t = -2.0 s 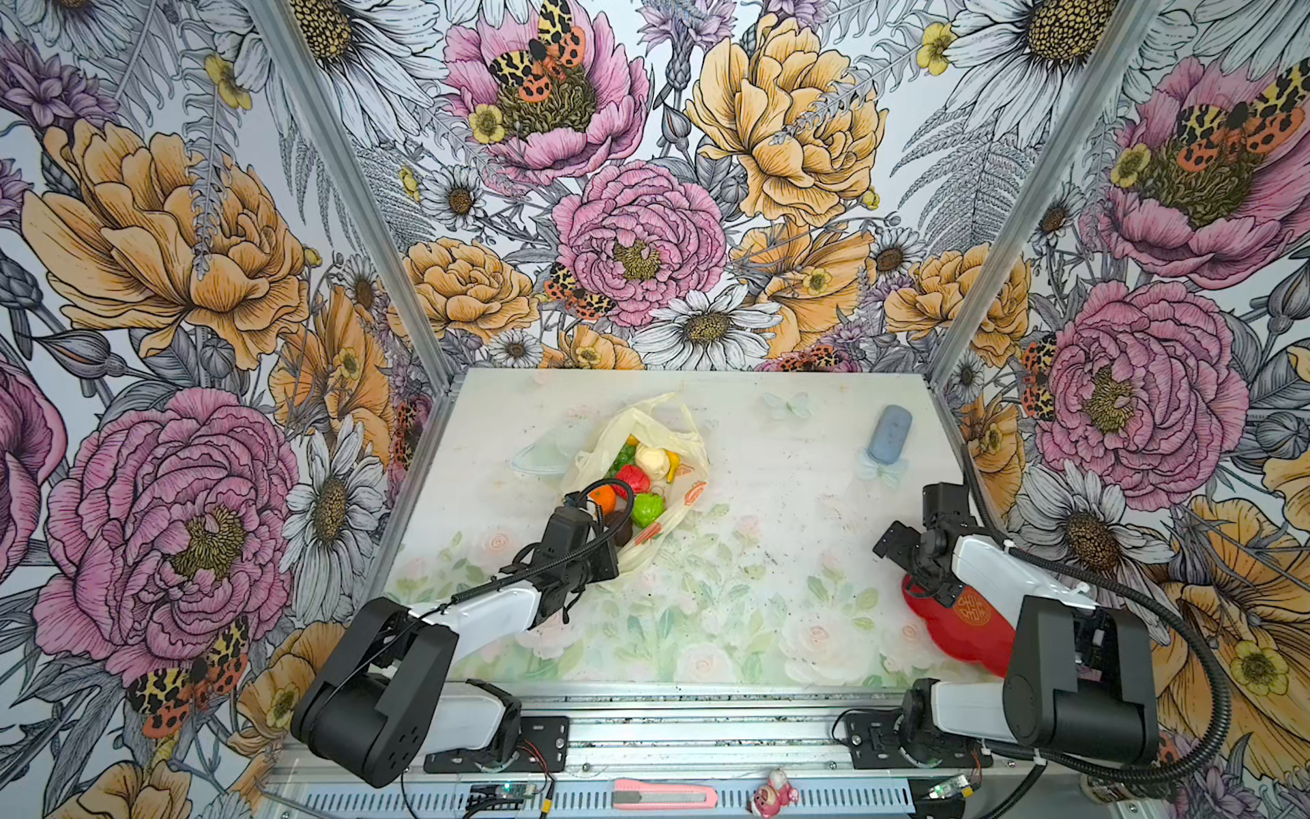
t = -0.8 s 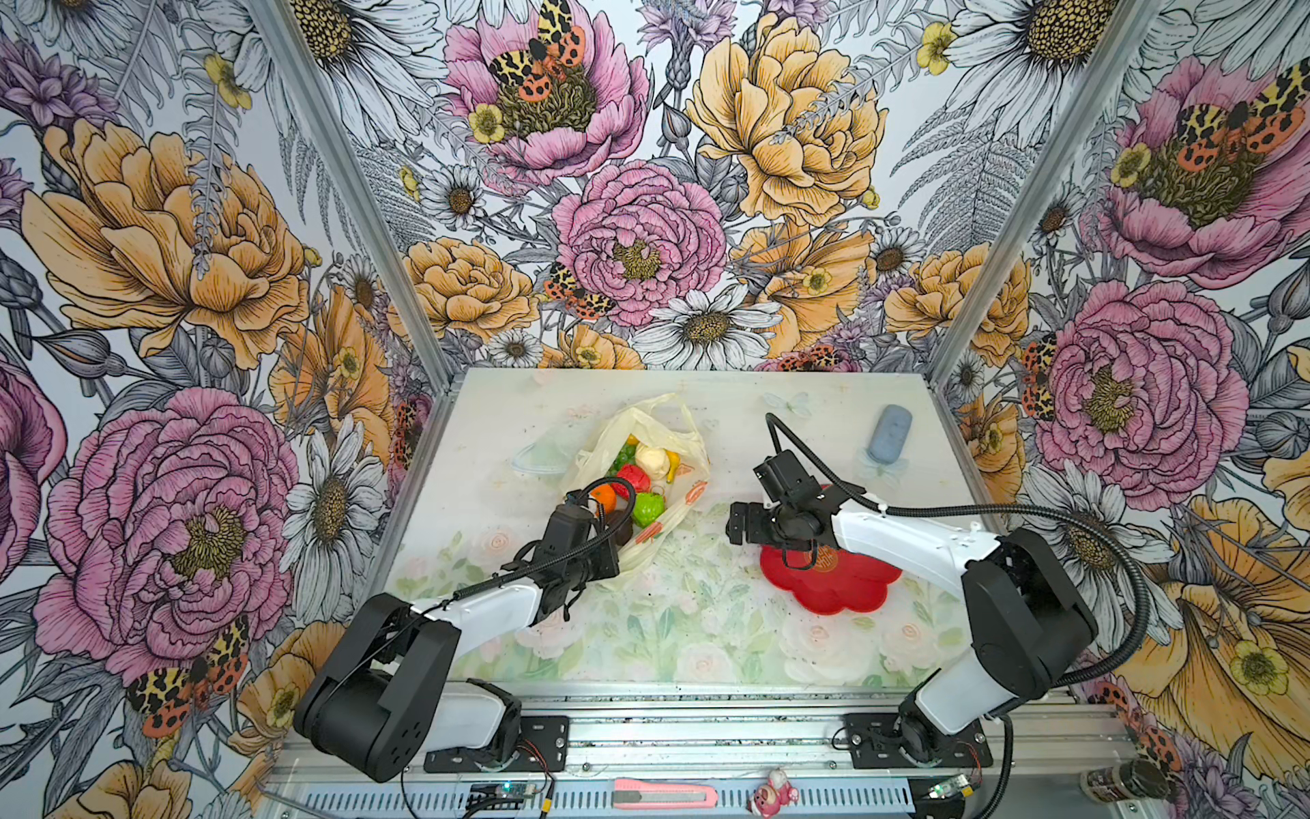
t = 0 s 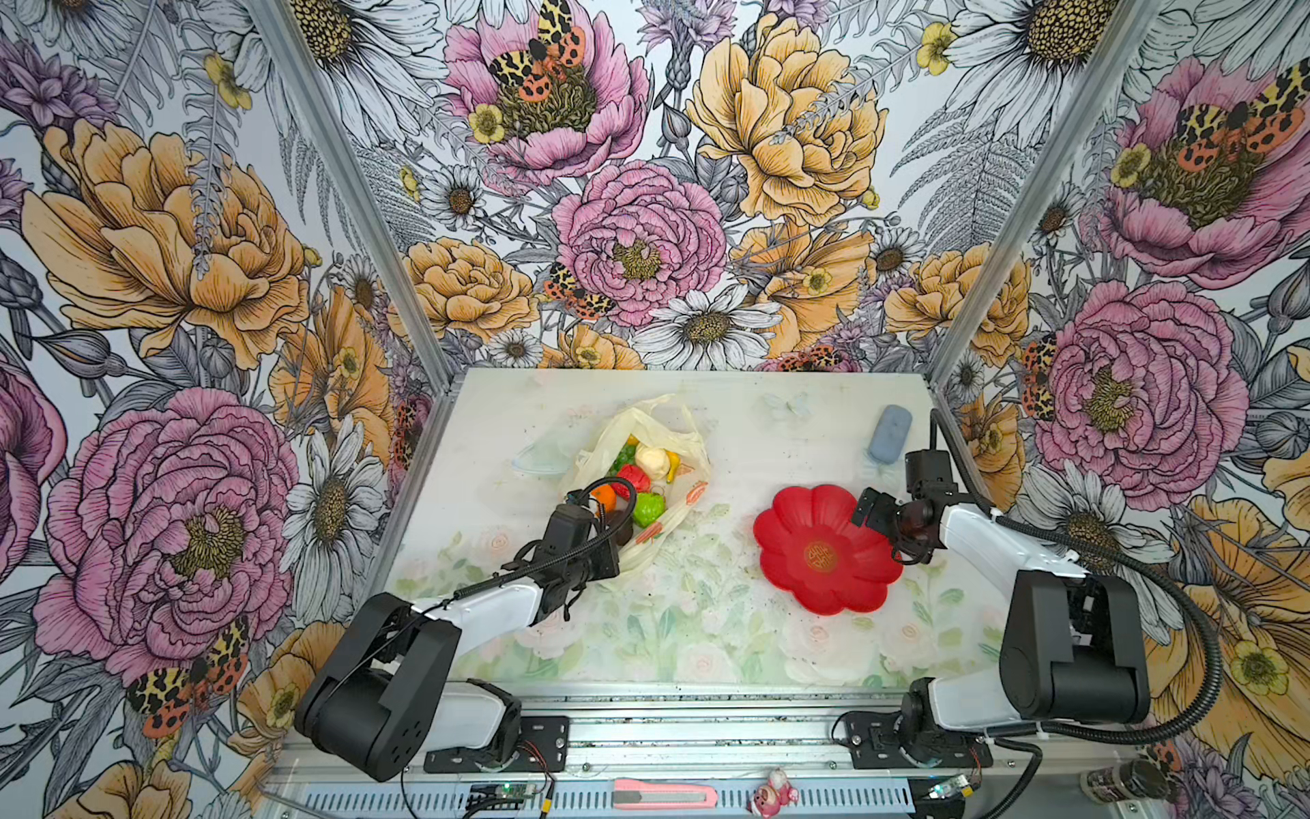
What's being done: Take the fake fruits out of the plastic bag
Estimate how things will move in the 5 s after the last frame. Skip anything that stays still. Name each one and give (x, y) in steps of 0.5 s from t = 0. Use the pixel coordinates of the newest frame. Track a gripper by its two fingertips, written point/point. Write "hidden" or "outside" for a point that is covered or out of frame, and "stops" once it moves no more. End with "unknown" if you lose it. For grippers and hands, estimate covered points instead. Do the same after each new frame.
red flower-shaped bowl: (827, 549) (792, 545) (757, 538) stops
robot's right gripper: (853, 516)/(900, 542) (810, 523)/(852, 546) (774, 525)/(818, 540) (780, 523)/(827, 538) (751, 468)/(802, 473) (643, 480)/(691, 473) (631, 461)/(672, 458) (632, 455)/(668, 453) (627, 455)/(663, 452) (622, 464)/(657, 458) (616, 468)/(653, 461)

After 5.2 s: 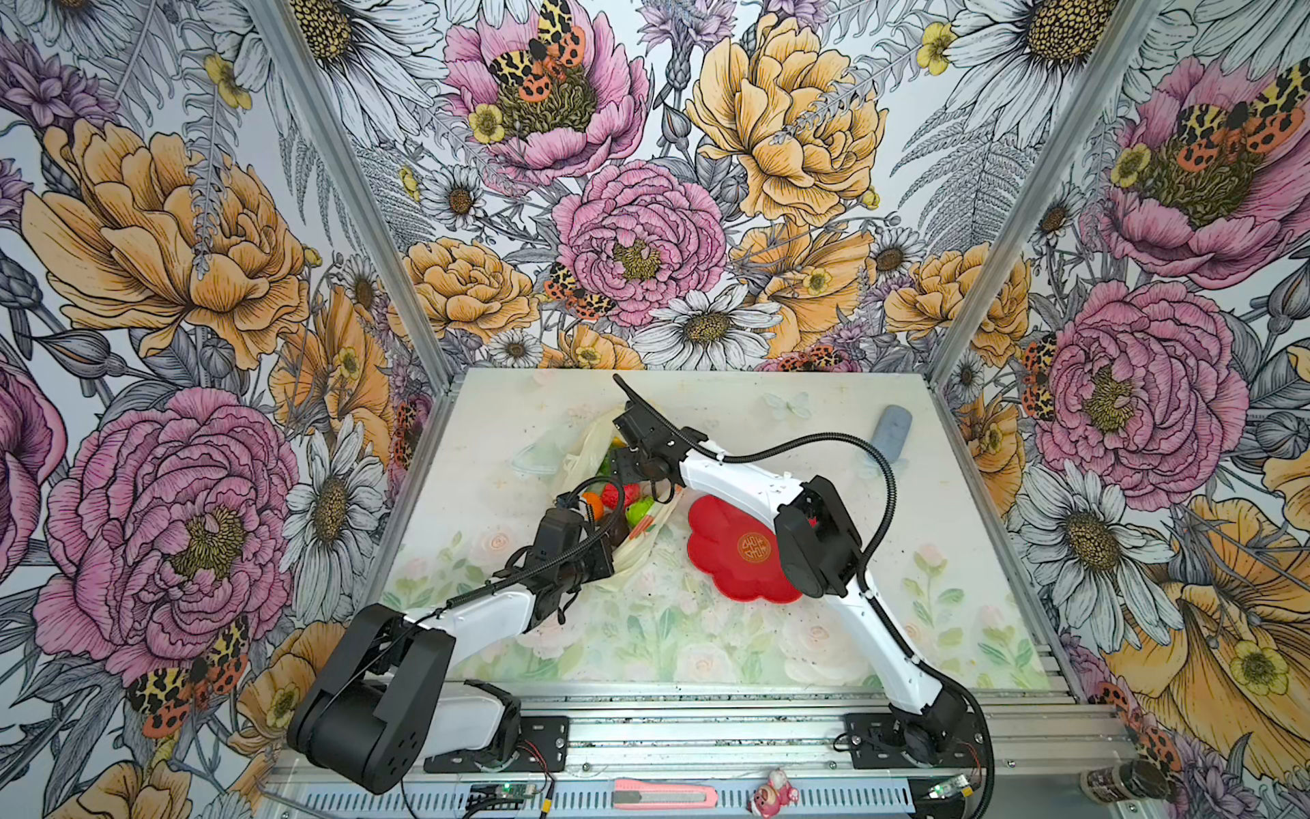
robot's right gripper: (616, 466)/(653, 459) (624, 465)/(652, 459) (667, 466)/(696, 457) (722, 507)/(751, 501) (734, 510)/(764, 507) (732, 516)/(760, 514) (727, 515)/(765, 512) (723, 509)/(772, 506) (723, 474)/(775, 470) (658, 465)/(697, 447) (609, 495)/(641, 477)

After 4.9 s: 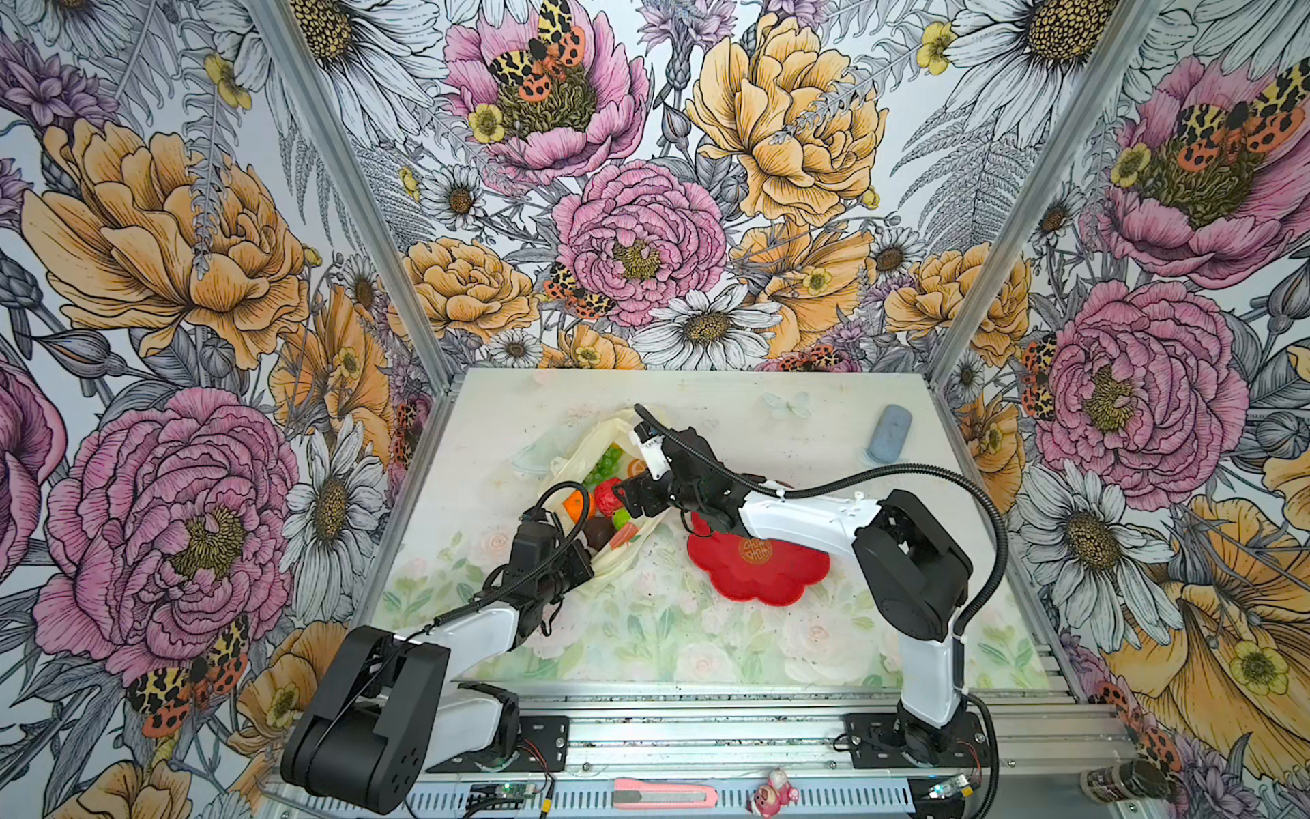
red fake apple: (610, 495) (608, 495) (606, 495) (612, 485) (620, 470) (678, 489) (710, 503) (715, 512) (714, 525) (718, 533) (721, 538)
robot's right gripper: (613, 490)/(645, 472) (598, 500)/(632, 489) (593, 496)/(624, 488) (603, 485)/(630, 479) (608, 473)/(634, 467) (668, 495)/(696, 485) (703, 518)/(732, 505) (705, 521)/(732, 506) (702, 533)/(729, 512) (703, 532)/(733, 511) (710, 523)/(742, 503)

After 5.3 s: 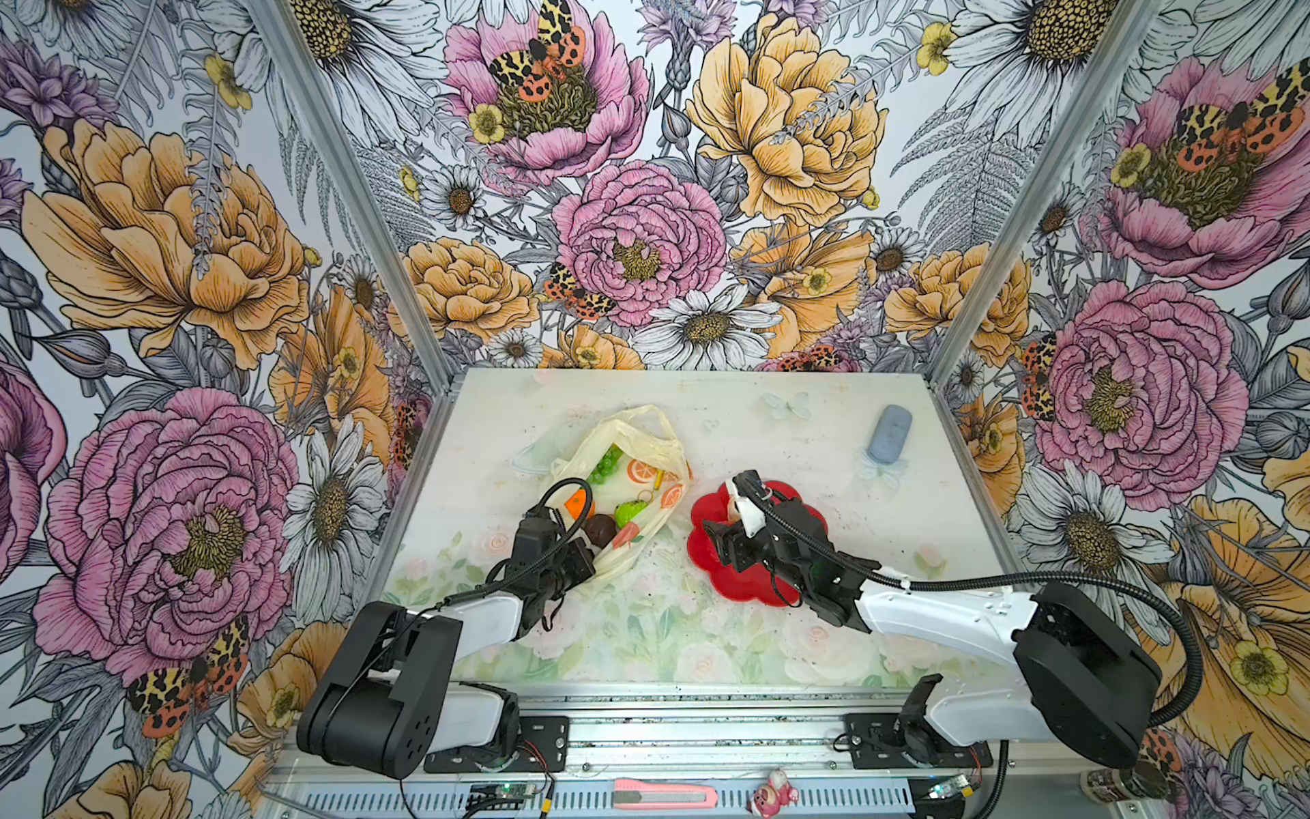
round green fake fruit: (628, 514) hidden hidden (632, 516) (631, 515) (633, 508) (634, 496) (647, 491) (671, 500) hidden hidden
robot's right gripper: (703, 524)/(734, 507) (615, 517)/(644, 502) (617, 503)/(644, 492) (622, 526)/(656, 511) (620, 526)/(654, 513) (619, 514)/(650, 504) (619, 510)/(649, 500) (621, 493)/(651, 482) (691, 502)/(722, 491) (740, 539)/(773, 532) (746, 550)/(779, 544)

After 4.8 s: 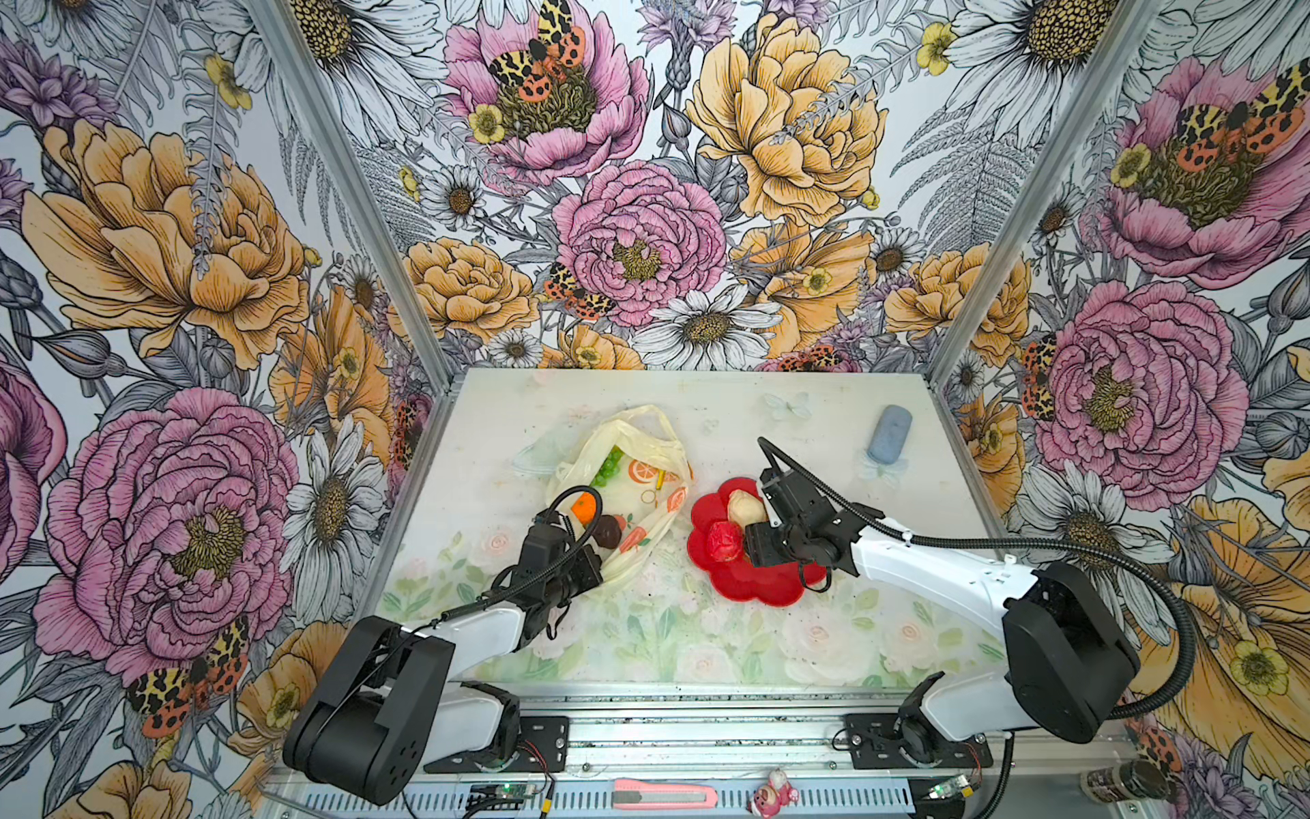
robot's left gripper: (599, 561)/(600, 560) (599, 561)/(600, 560) (599, 561)/(600, 560) (599, 561)/(600, 560) (599, 561)/(600, 560) (600, 561)/(601, 560) (602, 562)/(604, 562) (563, 565)/(589, 548) (547, 533)/(582, 511) (531, 544)/(539, 537) (531, 539)/(533, 537)
robot's right gripper: (746, 545)/(779, 539) (746, 554)/(779, 548) (745, 554)/(784, 547) (755, 543)/(794, 537) (773, 553)/(807, 550) (773, 557)/(805, 554) (772, 546)/(807, 544) (728, 503)/(763, 498) (628, 518)/(660, 507) (588, 521)/(620, 510) (566, 516)/(600, 498)

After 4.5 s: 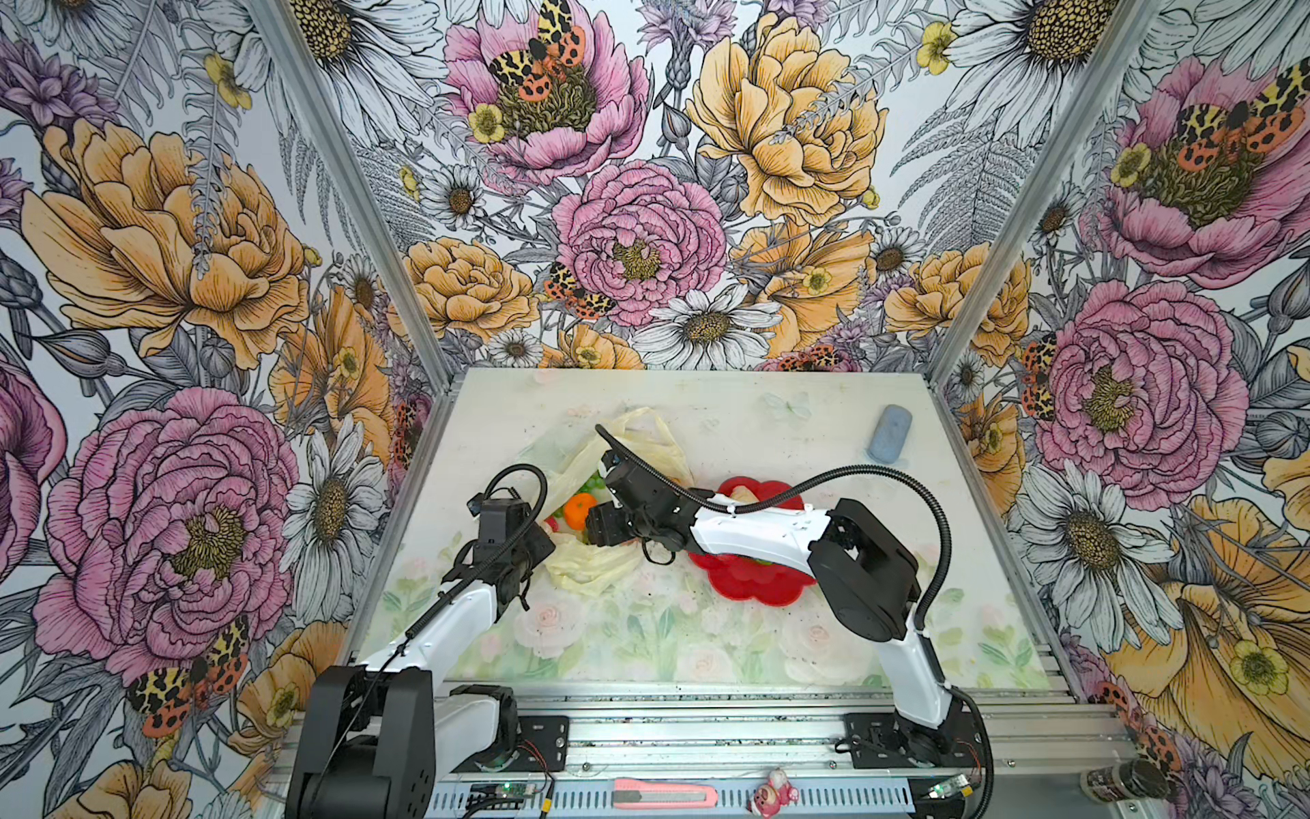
fake orange: (579, 510) hidden hidden hidden hidden (745, 483) hidden hidden hidden hidden hidden
robot's left gripper: (531, 544)/(539, 537) (531, 539)/(533, 537) (540, 535)/(541, 534) (551, 538)/(552, 537) (570, 526)/(571, 525) stops
robot's right gripper: (588, 521)/(620, 510) (566, 516)/(600, 498) (562, 519)/(593, 500) (575, 516)/(601, 501) (607, 491)/(634, 479) (699, 476)/(729, 468) (743, 514)/(775, 507) (734, 564)/(766, 559) (731, 567)/(763, 564) stops

